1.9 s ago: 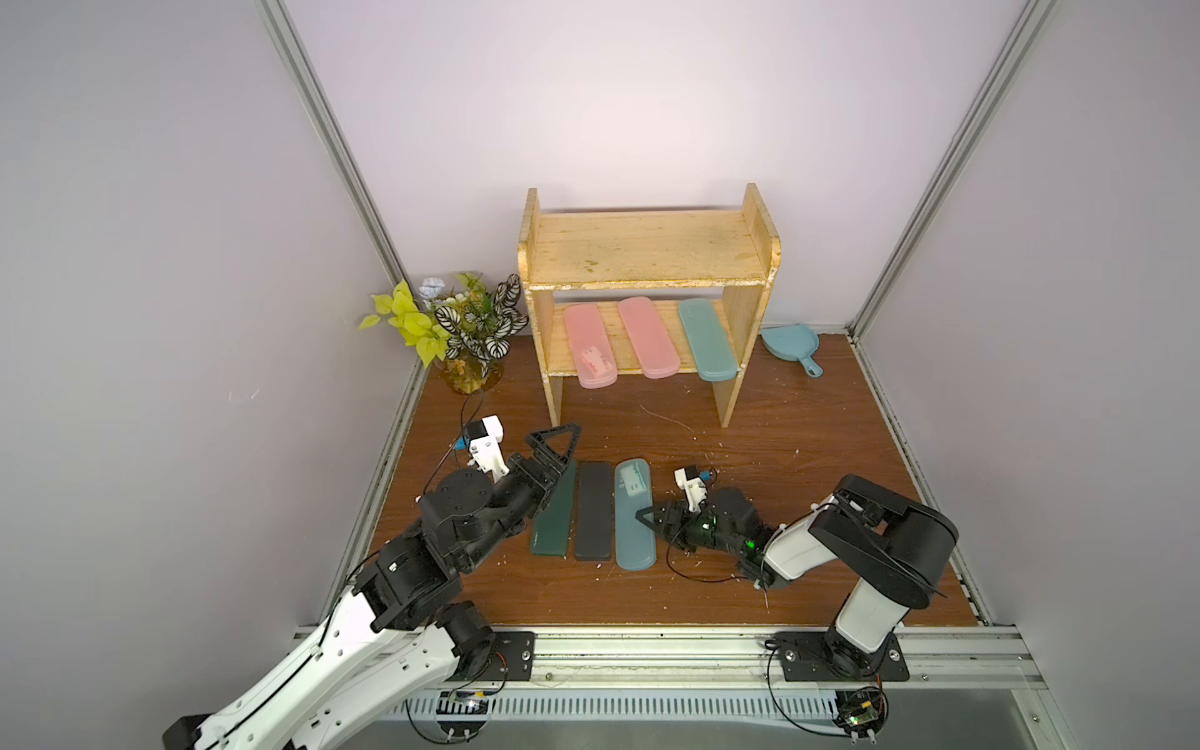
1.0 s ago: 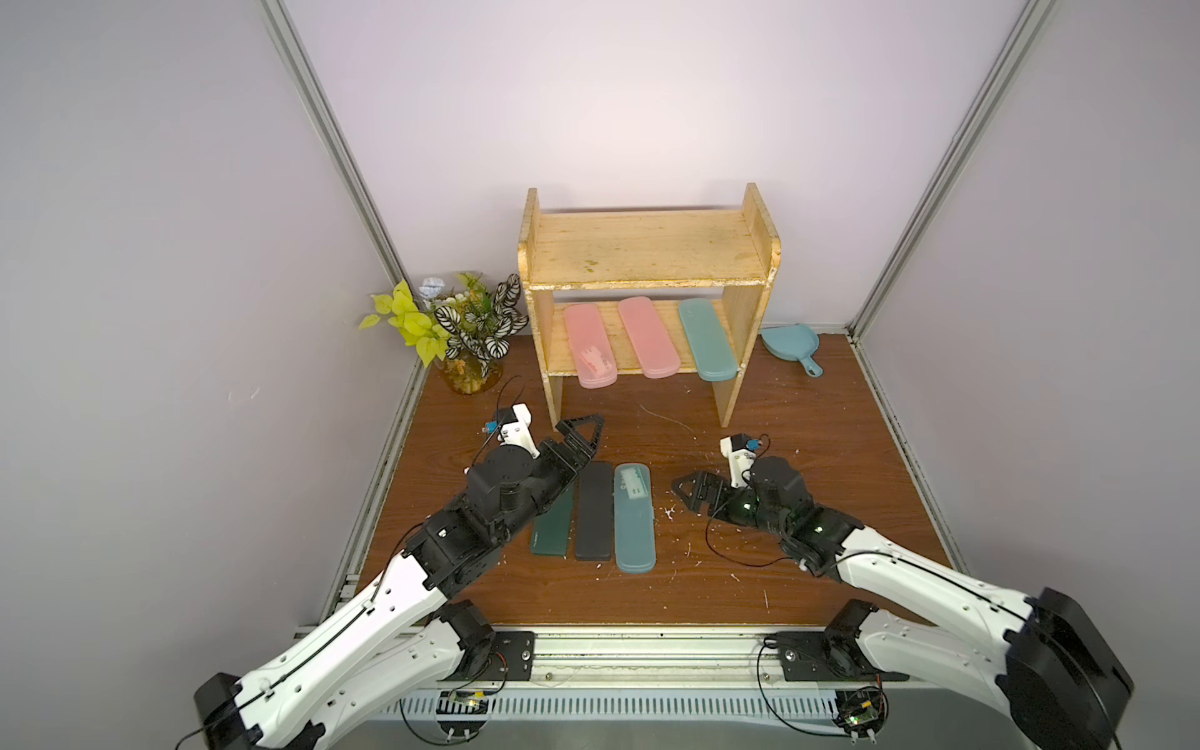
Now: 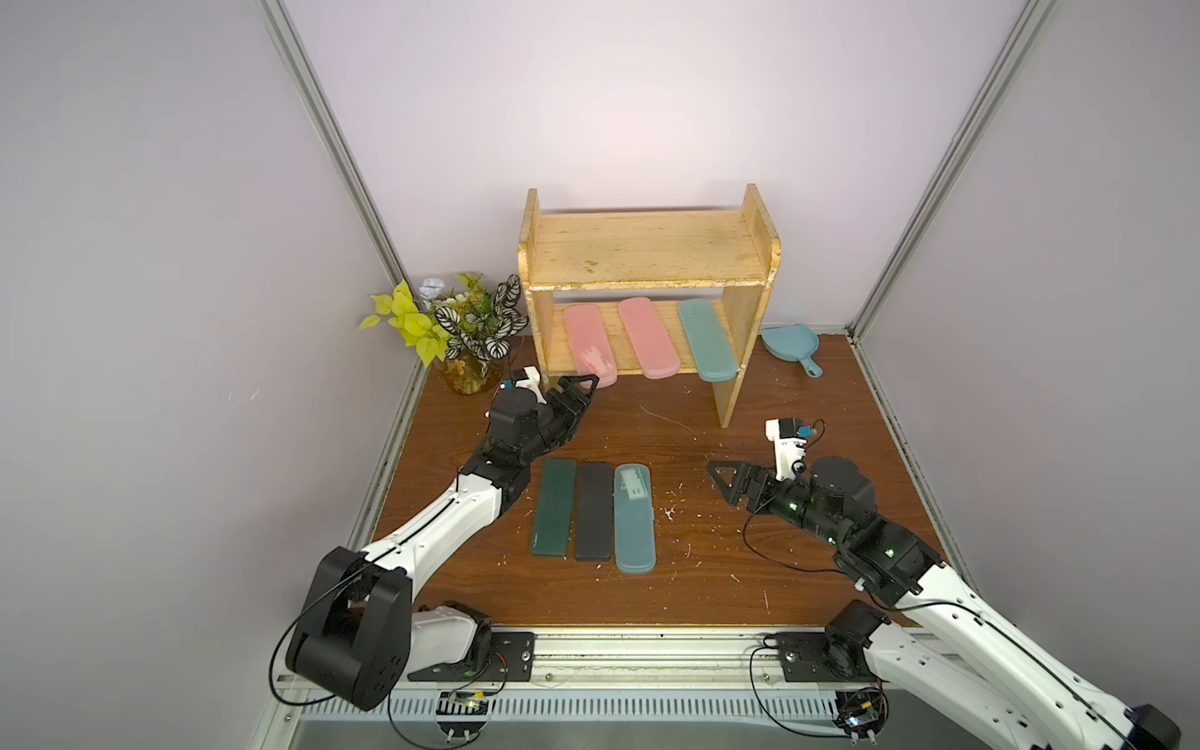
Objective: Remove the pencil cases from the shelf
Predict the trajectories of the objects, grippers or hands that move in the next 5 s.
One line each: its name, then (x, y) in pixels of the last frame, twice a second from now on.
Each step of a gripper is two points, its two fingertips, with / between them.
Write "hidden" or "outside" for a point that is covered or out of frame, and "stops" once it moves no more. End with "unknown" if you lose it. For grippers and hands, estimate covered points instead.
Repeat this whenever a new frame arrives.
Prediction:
pink pencil case with label: (589, 345) (589, 345) (591, 343) (592, 342) (595, 351) (616, 369) (637, 388) (656, 404) (663, 407) (668, 407) (674, 432)
robot's left gripper: (583, 404)/(596, 378) (589, 385)/(595, 369) (593, 376)/(596, 367) (593, 370)/(595, 366) (592, 386)/(594, 382) (612, 424)/(612, 422) (627, 447)/(627, 445) (637, 451)/(637, 449) stops
robot's right gripper: (708, 465)/(738, 467) (717, 461)/(746, 465) (719, 463)/(748, 466) (720, 463)/(748, 467) (707, 457)/(730, 459) (686, 439)/(694, 444) (676, 413)/(677, 422) (674, 407)/(675, 417) (674, 407)/(676, 417) (676, 402)/(675, 407) (679, 423)/(679, 427)

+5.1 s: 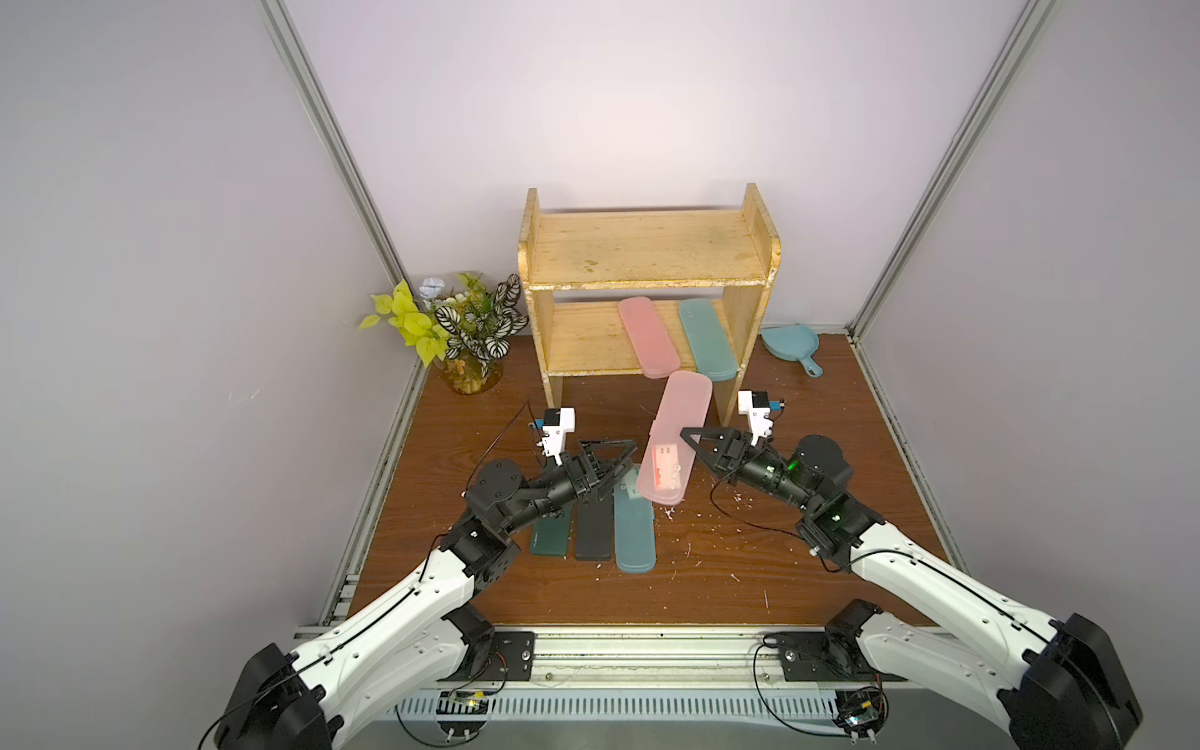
pink pencil case with label: (675, 437) (688, 489) (687, 511) (683, 516) (679, 519) (677, 517) (677, 517) (677, 519) (672, 519) (654, 516) (635, 511)
teal pencil case with label: (634, 517) (634, 517) (634, 517) (634, 517) (634, 517) (634, 517) (634, 517) (634, 517) (630, 517) (613, 514) (596, 509)
dark grey pencil case: (594, 510) (594, 510) (594, 510) (594, 510) (594, 510) (594, 510) (594, 510) (594, 510) (591, 509) (577, 507) (559, 504)
dark green pencil case: (553, 506) (553, 506) (553, 506) (553, 506) (553, 506) (553, 506) (553, 506) (553, 506) (552, 506) (541, 505) (523, 502)
robot's left gripper: (631, 461)/(635, 446) (582, 479)/(597, 455) (571, 485)/(589, 458) (569, 484)/(587, 457) (568, 484)/(586, 456) (567, 485)/(585, 457) (566, 484)/(584, 456) stops
robot's right gripper: (683, 432)/(684, 436) (694, 488)/(698, 491) (690, 504)/(695, 507) (685, 510)/(690, 513) (681, 510)/(686, 513) (678, 508)/(683, 512) (676, 503)/(688, 513) (686, 505)/(706, 516) (675, 514)/(695, 523) (653, 515)/(673, 524) (633, 507)/(653, 516)

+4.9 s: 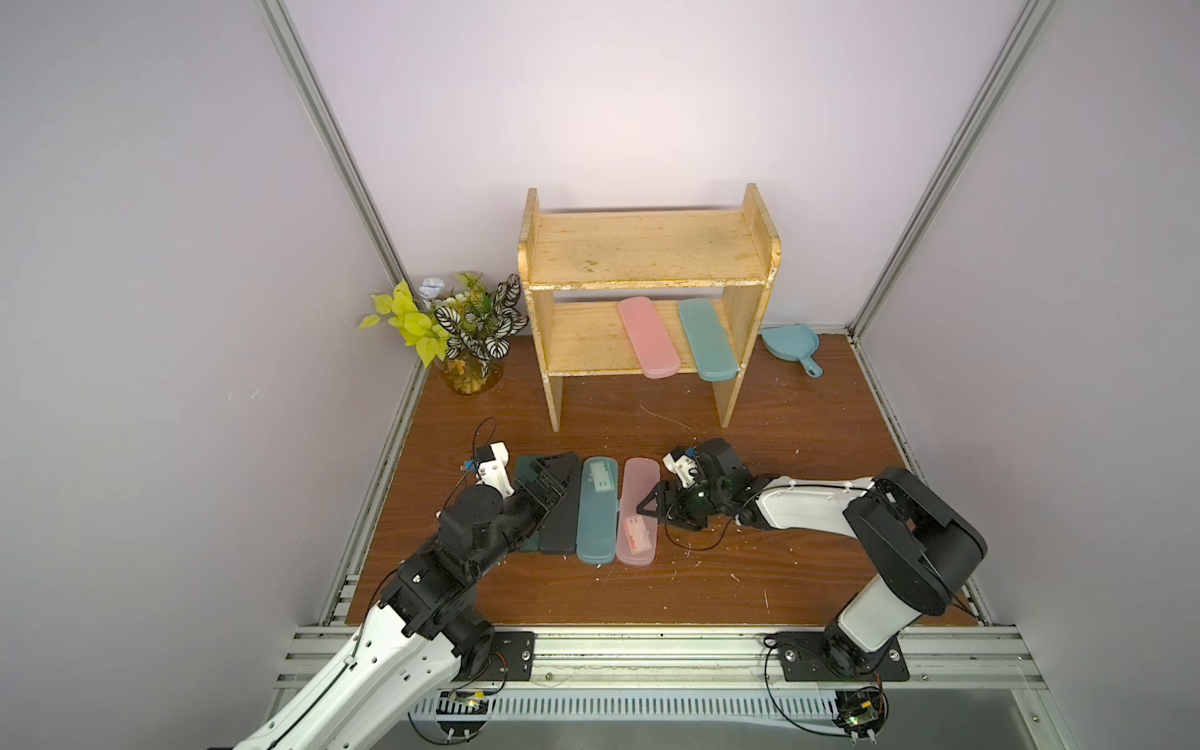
plain pink pencil case: (649, 337) (649, 337) (649, 337) (649, 337) (649, 337) (650, 337) (642, 343) (633, 350) (633, 355) (650, 358) (665, 366)
robot's left gripper: (558, 485)/(577, 457) (570, 460)/(596, 432) (616, 410)/(640, 381) (644, 385)/(661, 360) (655, 376)/(666, 360) (658, 373)/(663, 365) (656, 366)/(659, 362) (637, 384)/(638, 382) (633, 391)/(634, 389) (642, 399)/(642, 397) (650, 407)/(650, 406)
robot's right gripper: (637, 509)/(657, 518) (629, 505)/(652, 514) (662, 478)/(691, 489) (701, 445)/(731, 450) (715, 447)/(745, 453) (718, 445)/(748, 451) (721, 440)/(749, 446) (713, 425)/(731, 432) (704, 415)/(713, 426) (688, 399)/(692, 415) (679, 382)/(679, 398)

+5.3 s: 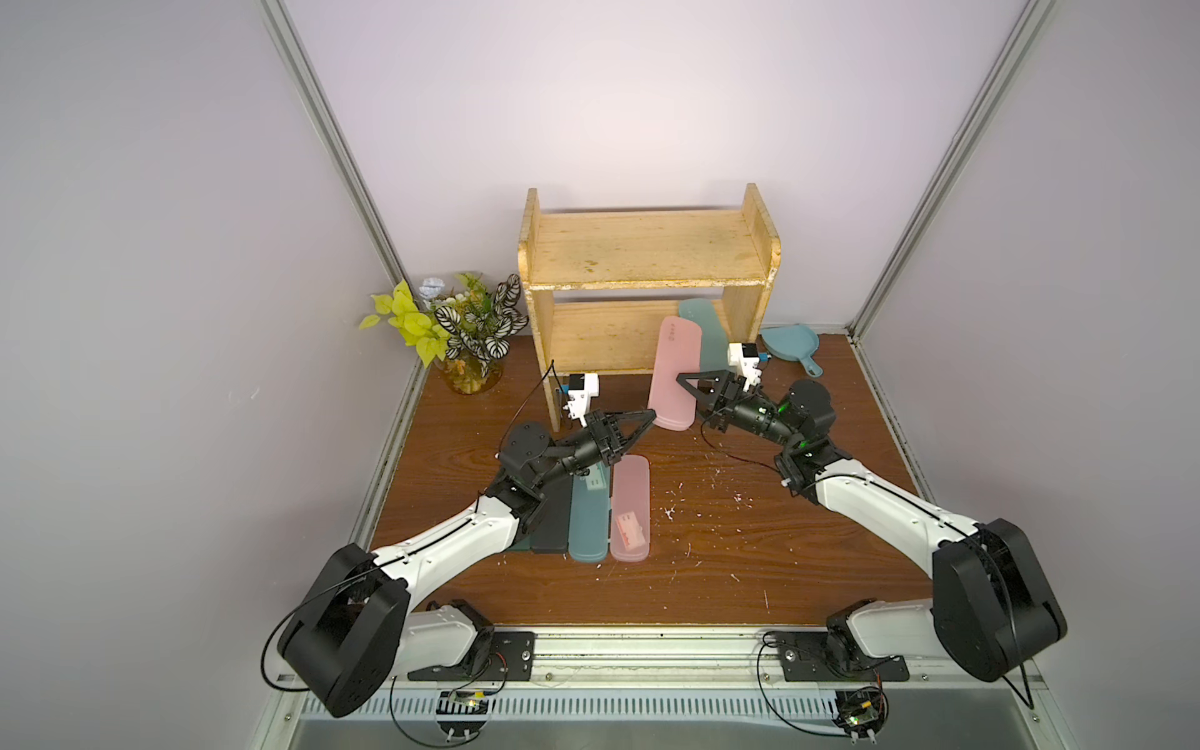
plain pink pencil case: (675, 373) (676, 392) (684, 434) (697, 493) (698, 510) (685, 509) (673, 508) stops
robot's left gripper: (654, 417)/(654, 416) (653, 425)/(653, 419) (628, 436)/(635, 418) (583, 450)/(598, 425) (575, 459)/(593, 432) (577, 461)/(596, 433) (575, 461)/(593, 434) (575, 460)/(594, 431) (600, 442)/(622, 414) (669, 403)/(688, 376) (702, 385)/(714, 365)
robot's right gripper: (678, 377)/(677, 389) (675, 381)/(673, 387) (686, 435)/(687, 439) (697, 509)/(701, 512) (694, 516)/(699, 519) (685, 522)/(691, 525) (671, 514)/(676, 517) (664, 510)/(676, 519) (677, 494)/(702, 506) (710, 470)/(743, 478) (737, 462)/(772, 469)

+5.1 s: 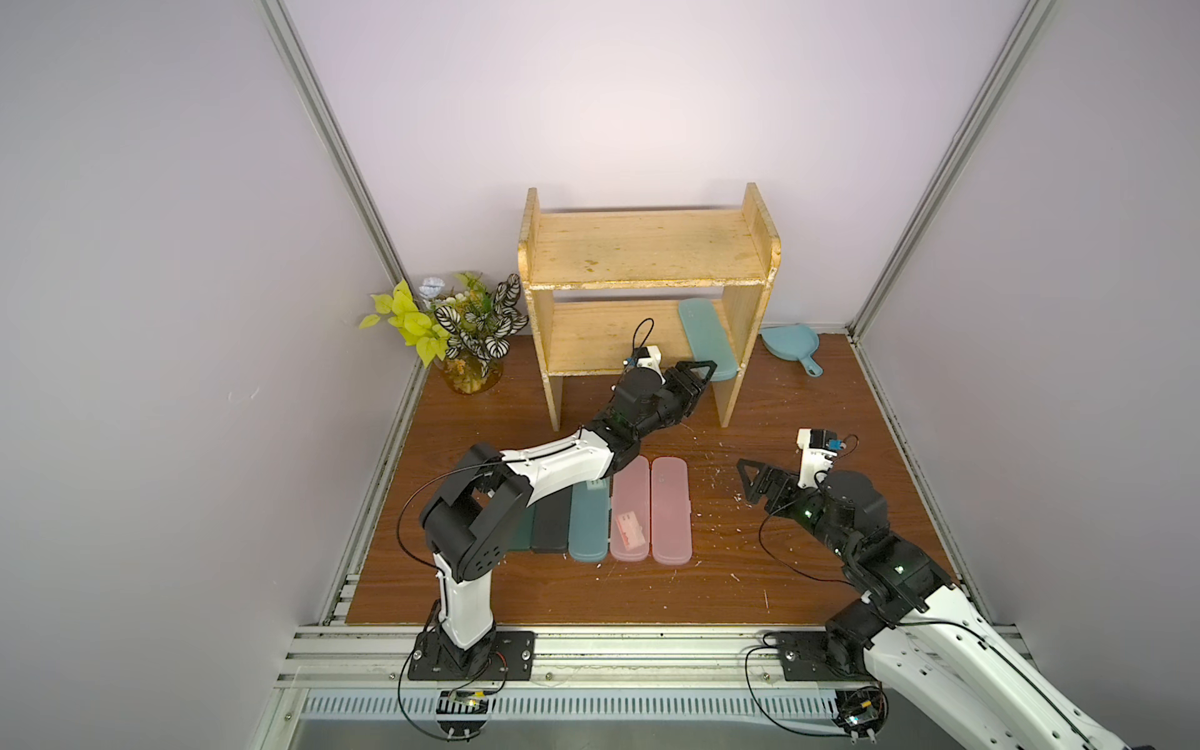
plain teal pencil case: (707, 339) (707, 339) (708, 336) (706, 340) (690, 361) (670, 386) (662, 405) (666, 414) (672, 410) (681, 438) (708, 477)
robot's left gripper: (706, 382)/(716, 365) (712, 379)/(719, 366) (714, 372)/(718, 366) (715, 369)/(717, 365) (693, 392)/(695, 388) (662, 429)/(664, 426) (649, 455)/(649, 453) (653, 460)/(654, 458) (659, 460)/(660, 456) (639, 470)/(651, 453) (597, 472)/(622, 451)
robot's right gripper: (738, 463)/(774, 470) (742, 466)/(779, 472) (744, 464)/(781, 470) (744, 465)/(782, 472) (714, 462)/(741, 467) (700, 438)/(710, 446) (692, 421)/(693, 433) (680, 405)/(678, 414) (680, 405)/(679, 409) (687, 434)/(688, 438) (716, 484)/(721, 488)

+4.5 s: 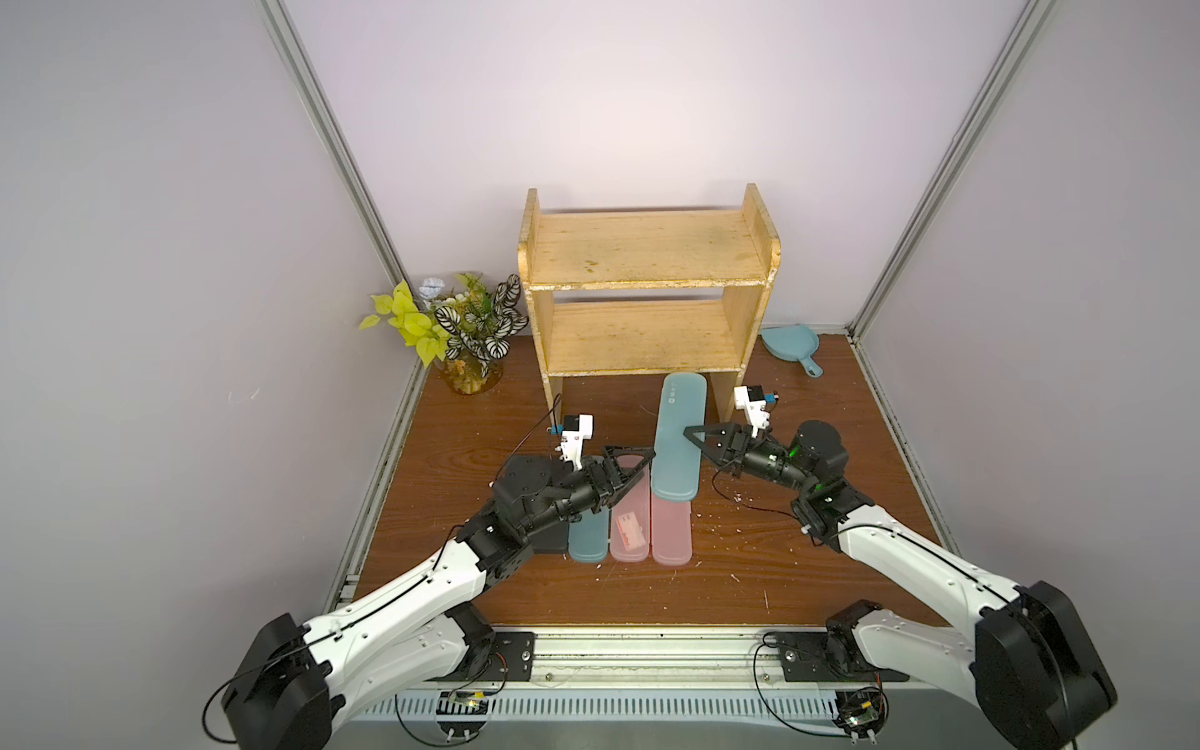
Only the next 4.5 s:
plain teal pencil case: (679, 435) (706, 475) (720, 502) (716, 508) stops
robot's left gripper: (642, 469)/(653, 452) (598, 472)/(623, 451) (586, 477)/(613, 455) (581, 479)/(607, 456) (578, 478)/(604, 454) (571, 478)/(599, 453) (540, 444)/(584, 429) (452, 437)/(503, 424) (465, 449)/(512, 445) (472, 434)/(518, 433)
robot's right gripper: (686, 431)/(687, 435) (714, 483)/(719, 487) (719, 497)/(725, 499) (714, 502)/(720, 505) (710, 498)/(723, 506) (714, 501)/(732, 512) (721, 480)/(752, 488) (768, 457)/(811, 456) (780, 454)/(829, 456) (786, 442)/(833, 445)

